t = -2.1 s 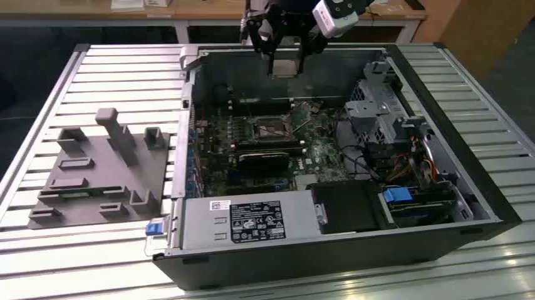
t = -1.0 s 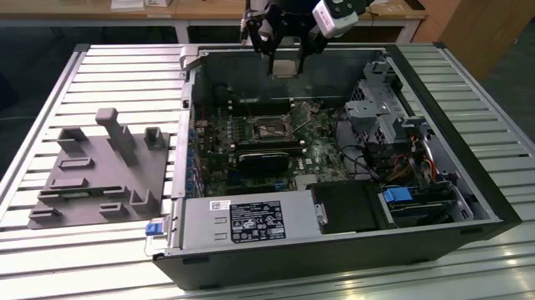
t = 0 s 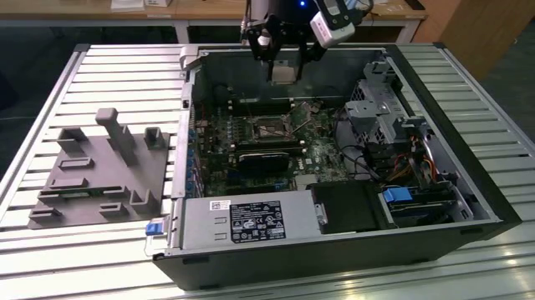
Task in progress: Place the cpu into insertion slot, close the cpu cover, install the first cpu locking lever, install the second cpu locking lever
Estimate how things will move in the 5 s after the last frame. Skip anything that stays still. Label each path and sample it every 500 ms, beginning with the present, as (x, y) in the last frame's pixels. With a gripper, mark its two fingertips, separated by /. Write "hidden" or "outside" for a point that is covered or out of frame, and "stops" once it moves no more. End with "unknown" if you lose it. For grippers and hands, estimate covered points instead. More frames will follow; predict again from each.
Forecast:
square silver CPU: (283, 76) (283, 79) (282, 82) (282, 86) (281, 89) (280, 93) (279, 97) (279, 99) stops
gripper: (296, 76)/(272, 76) (296, 80)/(272, 80) (295, 83)/(272, 83) (294, 87)/(271, 87) (293, 90)/(270, 90) (292, 94)/(270, 94) (291, 97)/(269, 96) (291, 100)/(268, 98) (291, 102)/(269, 100) stops

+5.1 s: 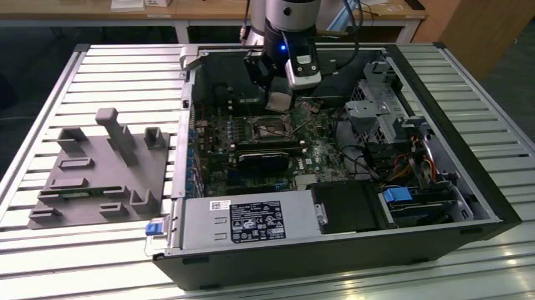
square silver CPU: (278, 103) (279, 103) (279, 104) (279, 105) (279, 106) (280, 108) (280, 109) (280, 110) (281, 111) stops
gripper: (292, 106)/(271, 100) (292, 107)/(272, 101) (292, 109)/(273, 101) (293, 111)/(274, 102) (293, 113)/(275, 103) (292, 114)/(276, 104) (292, 117)/(277, 105) (292, 118)/(278, 106) (291, 120)/(279, 107) stops

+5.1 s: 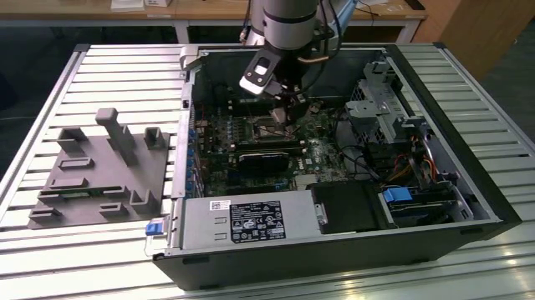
gripper: (290, 124)/(282, 109) (290, 125)/(283, 110) (289, 127)/(284, 111) (285, 127)/(281, 112) (282, 127)/(278, 112) (281, 128)/(277, 113) (280, 129)/(277, 114) stops

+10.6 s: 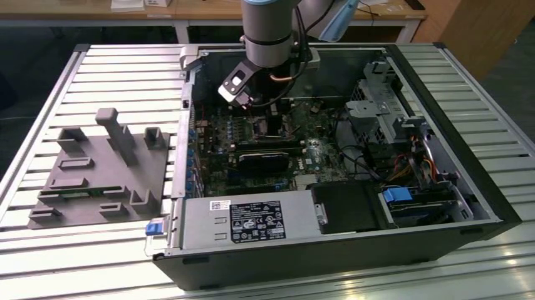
gripper: (273, 134)/(270, 117) (274, 133)/(271, 115) (274, 132)/(271, 116) (273, 130)/(271, 119) (272, 127)/(272, 122) (272, 124)/(272, 124) (272, 124)/(272, 124) (272, 120)/(272, 120) (273, 116)/(273, 116) (273, 112)/(273, 112) (274, 109)/(274, 109)

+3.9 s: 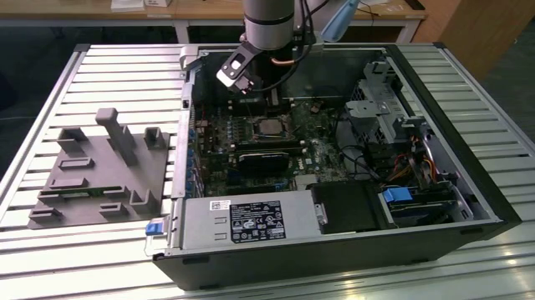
gripper: (273, 117)/(273, 117) (273, 112)/(273, 112) (274, 109)/(274, 109) (274, 109)/(274, 109) (274, 109)/(274, 109) (274, 109)/(274, 109) (274, 108)/(274, 107) (274, 107)/(274, 107) (277, 107)/(277, 107) (284, 107)/(284, 107) (292, 107)/(292, 107)

